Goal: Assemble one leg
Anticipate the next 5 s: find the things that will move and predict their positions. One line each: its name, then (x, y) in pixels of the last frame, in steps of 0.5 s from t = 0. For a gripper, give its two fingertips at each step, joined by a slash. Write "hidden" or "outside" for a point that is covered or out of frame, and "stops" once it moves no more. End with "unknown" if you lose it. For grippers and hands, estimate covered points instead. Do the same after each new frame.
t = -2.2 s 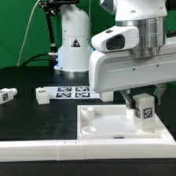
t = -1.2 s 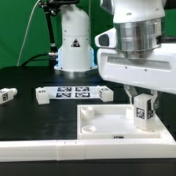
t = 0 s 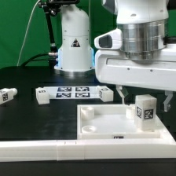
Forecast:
gripper: (130, 105)/(161, 109) (131, 107)/(164, 106) (132, 108)/(157, 105) (138, 107)/(152, 106) (138, 107)/(152, 109) (139, 107)/(148, 110) (132, 105)/(157, 111) (130, 109)/(163, 109) (130, 113)/(162, 109) (139, 112)/(153, 110) (139, 111)/(153, 110)

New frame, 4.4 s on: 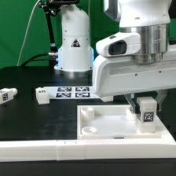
gripper: (139, 112)/(153, 110) (139, 112)/(153, 110) (139, 110)/(153, 112) (144, 109)/(153, 114) (141, 107)/(160, 114) (132, 110)/(164, 113) (133, 113)/(165, 111) (137, 113)/(157, 111) (140, 113)/(153, 111) (138, 112)/(153, 112) (139, 111)/(151, 113)

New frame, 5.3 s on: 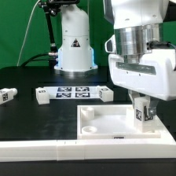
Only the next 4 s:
white tagged table leg: (144, 115) (145, 115) (146, 115) (146, 115) (146, 115) (146, 115) (144, 115) (139, 115) (131, 115)
white square tabletop: (117, 123) (117, 123) (117, 123) (117, 123) (117, 123) (117, 123) (116, 123) (112, 122) (107, 121)
gripper: (140, 110)/(149, 114) (134, 109)/(152, 115) (131, 112)/(162, 114) (131, 114)/(164, 112) (131, 114)/(162, 110) (140, 113)/(153, 111) (138, 112)/(153, 111) (132, 111)/(146, 113) (123, 111)/(137, 113)

